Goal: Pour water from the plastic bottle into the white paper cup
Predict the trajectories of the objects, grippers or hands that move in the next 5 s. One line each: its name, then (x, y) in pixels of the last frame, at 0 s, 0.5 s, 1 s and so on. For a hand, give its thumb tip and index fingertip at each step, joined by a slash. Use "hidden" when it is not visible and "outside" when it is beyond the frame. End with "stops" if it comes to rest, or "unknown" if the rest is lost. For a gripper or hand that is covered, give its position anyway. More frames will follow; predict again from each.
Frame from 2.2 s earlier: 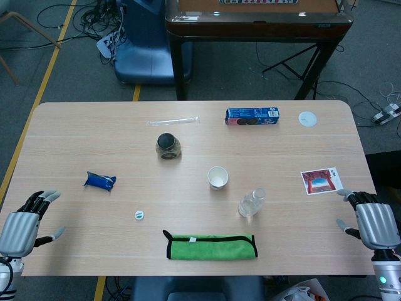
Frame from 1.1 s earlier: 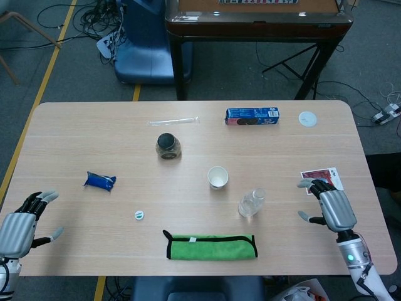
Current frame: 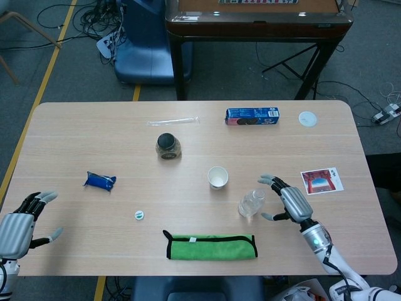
clear plastic bottle: (252, 203) (251, 203) (249, 204) (246, 204) (247, 203) (249, 201) (263, 188) (280, 170) (275, 164) (263, 161) (254, 161)
left robot hand: (63, 228)/(58, 194) (62, 228)/(57, 194) (62, 228)/(56, 194) (61, 228)/(55, 194) (61, 229)/(55, 194) (60, 229)/(54, 194) (59, 228)/(53, 194) (59, 228)/(53, 193) (57, 228)/(50, 192) stops
right robot hand: (261, 214)/(258, 181) (252, 216)/(247, 183) (246, 216)/(241, 184) (243, 217)/(238, 188) (242, 215)/(238, 191) (242, 213)/(240, 192) (257, 200)/(256, 178) (275, 183)/(275, 160) (273, 176)/(272, 154) (264, 173)/(260, 151) (257, 171)/(251, 151)

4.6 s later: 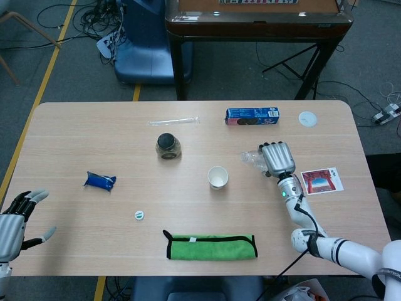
clear plastic bottle: (261, 161) (252, 162) (253, 161) (255, 161) (256, 162) (257, 162) (257, 161) (257, 160) (253, 163) (248, 166) (247, 165)
right robot hand: (262, 172)/(258, 150) (256, 171)/(249, 151) (255, 171)/(247, 151) (255, 171)/(246, 152) (254, 172)/(246, 153) (254, 172)/(245, 154) (252, 172)/(244, 154) (252, 171)/(243, 154) (250, 173)/(242, 155) (249, 176)/(242, 156) (247, 177)/(243, 154)

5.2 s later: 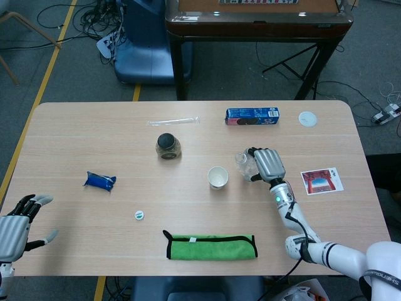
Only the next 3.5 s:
clear plastic bottle: (248, 165) (256, 167) stops
left robot hand: (58, 230)/(53, 198) (61, 231)/(57, 199) (61, 232)/(59, 200) (62, 232)/(60, 200) (63, 232)/(60, 199) (65, 230)/(62, 198) stops
right robot hand: (246, 177)/(244, 153) (249, 178)/(252, 156) (247, 179)/(252, 157) (249, 179)/(251, 149) (260, 180)/(263, 144) (281, 183)/(283, 147) (317, 197)/(319, 159) (332, 206)/(337, 166)

